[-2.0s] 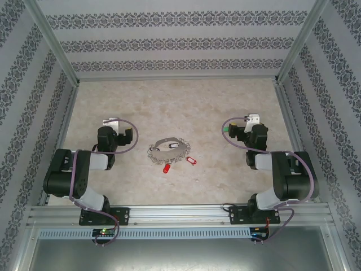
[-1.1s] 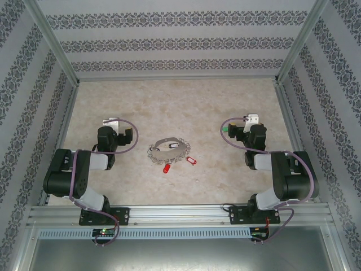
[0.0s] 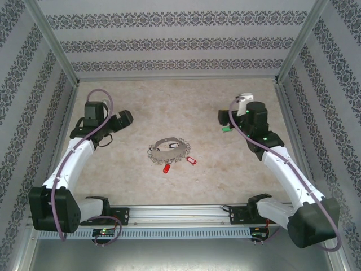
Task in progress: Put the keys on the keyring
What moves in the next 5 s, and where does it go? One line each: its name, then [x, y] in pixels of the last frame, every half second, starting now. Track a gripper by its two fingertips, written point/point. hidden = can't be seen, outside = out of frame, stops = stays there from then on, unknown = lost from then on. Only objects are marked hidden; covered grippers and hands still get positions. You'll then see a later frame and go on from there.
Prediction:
robot's left gripper: [113, 126]/[130, 117] [136, 140]/[152, 134] [126, 140]/[145, 136] [114, 137]/[133, 131] [111, 141]/[130, 135] [109, 140]/[129, 134] [109, 135]/[129, 128] [109, 135]/[129, 129] [111, 135]/[130, 129] [113, 136]/[132, 130] [113, 138]/[132, 132]
robot's right gripper: [222, 111]/[241, 109] [190, 146]/[203, 140] [174, 165]/[184, 158] [173, 163]/[179, 160] [173, 161]/[179, 158] [174, 163]/[180, 160] [176, 160]/[182, 157] [177, 158]/[183, 155] [179, 157]/[184, 154] [176, 157]/[182, 154] [175, 159]/[179, 156]

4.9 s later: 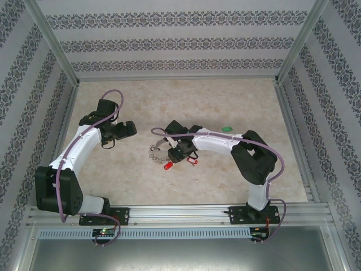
robot's left gripper: [113, 138]/[132, 132] [113, 138]/[132, 132] [116, 139]/[134, 132] [117, 138]/[135, 131] [117, 138]/[135, 131] [118, 139]/[136, 132] [120, 140]/[138, 133] [122, 140]/[139, 133] [122, 140]/[139, 133] [123, 139]/[140, 132] [134, 104]/[148, 99]
robot's right gripper: [174, 159]/[179, 156] [180, 157]/[183, 155] [180, 158]/[183, 155] [176, 155]/[180, 152] [175, 158]/[180, 155] [178, 159]/[182, 157] [177, 159]/[181, 157] [179, 156]/[181, 155] [178, 157]/[181, 155] [177, 155]/[177, 155] [175, 145]/[175, 145]

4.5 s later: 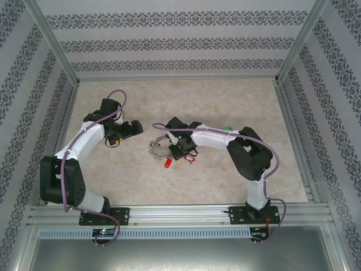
metal keyring plate with rings and tags: [169, 146] [172, 143] [175, 141] [176, 139] [175, 138] [177, 138] [176, 141] [174, 139] [175, 137] [175, 137] [177, 139]
robot's left gripper: [123, 139]/[140, 132] [134, 105]/[148, 100] [146, 102]/[157, 107] [169, 122]/[170, 141] [158, 101]/[169, 120] [156, 108]/[168, 125] [173, 127]/[173, 136] [177, 130]/[177, 136] [180, 134]/[180, 134] [179, 133]/[179, 134] [179, 131]/[179, 138]
robot's right gripper: [177, 155]/[177, 155] [175, 145]/[175, 145] [180, 134]/[180, 134] [183, 132]/[183, 132] [182, 131]/[182, 131] [185, 132]/[185, 132] [183, 134]/[183, 133] [181, 132]/[181, 132] [181, 133]/[181, 133] [181, 133]/[181, 133] [183, 136]/[183, 136]

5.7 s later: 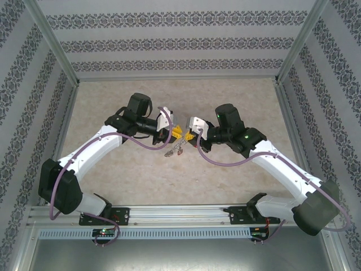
metal keyring plate with rings and tags: [180, 143] [180, 143] [181, 143] [182, 140] [186, 137] [185, 141] [185, 144] [186, 144] [188, 141] [192, 139] [194, 138]
robot's left gripper: [182, 133]/[182, 138] [183, 136]/[183, 139] [184, 138]/[184, 138] [183, 132]/[183, 132] [183, 129]/[183, 130] [186, 135]/[186, 136] [185, 138]/[185, 138] [185, 138]/[185, 139] [187, 135]/[187, 136] [192, 130]/[192, 131] [194, 131]/[194, 131]
robot's right gripper: [185, 138]/[186, 138] [185, 137]/[186, 137] [185, 137]/[185, 137] [186, 142]/[188, 134] [195, 144]/[197, 136] [195, 145]/[197, 137] [193, 145]/[195, 137] [192, 141]/[192, 140] [189, 147]/[189, 145] [207, 135]/[209, 132] [199, 132]/[200, 131]

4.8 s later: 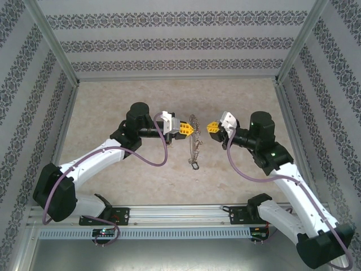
robot's left gripper: [194, 131]/[194, 131] [194, 129]/[194, 130] [195, 128]/[195, 129] [195, 128]/[195, 129] [196, 129]/[196, 129] [196, 131]/[196, 131] [196, 131]/[196, 132] [196, 126]/[196, 135] [185, 118]/[185, 144] [183, 121]/[183, 146] [184, 125]/[185, 139]
robot's right gripper: [207, 128]/[207, 127] [196, 135]/[197, 133] [201, 134]/[203, 129] [198, 132]/[200, 127] [198, 131]/[199, 128] [199, 132]/[200, 130] [198, 134]/[199, 130] [197, 133]/[197, 133] [197, 135]/[197, 135] [196, 135]/[196, 135] [192, 132]/[192, 132]

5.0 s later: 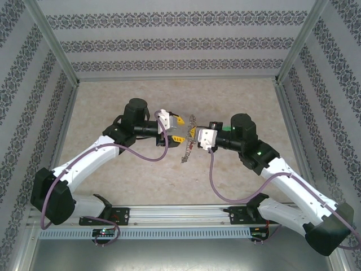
metal keyring plate with rings and tags: [189, 139] [188, 141] [186, 136] [184, 136] [183, 136] [182, 135] [183, 140] [187, 137] [188, 139] stops
robot's left gripper: [184, 125]/[185, 139] [184, 126]/[184, 134] [182, 122]/[183, 134] [150, 97]/[165, 109] [157, 111]/[168, 119] [167, 129]/[174, 138] [166, 133]/[174, 139] [177, 127]/[182, 137] [182, 133]/[184, 143] [182, 138]/[183, 145] [183, 142]/[183, 144]
robot's right gripper: [191, 132]/[191, 132] [189, 133]/[189, 133] [190, 127]/[190, 127] [188, 118]/[189, 118] [188, 120]/[188, 120] [188, 129]/[188, 129] [187, 137]/[187, 137] [192, 135]/[192, 135] [189, 137]/[189, 137] stops

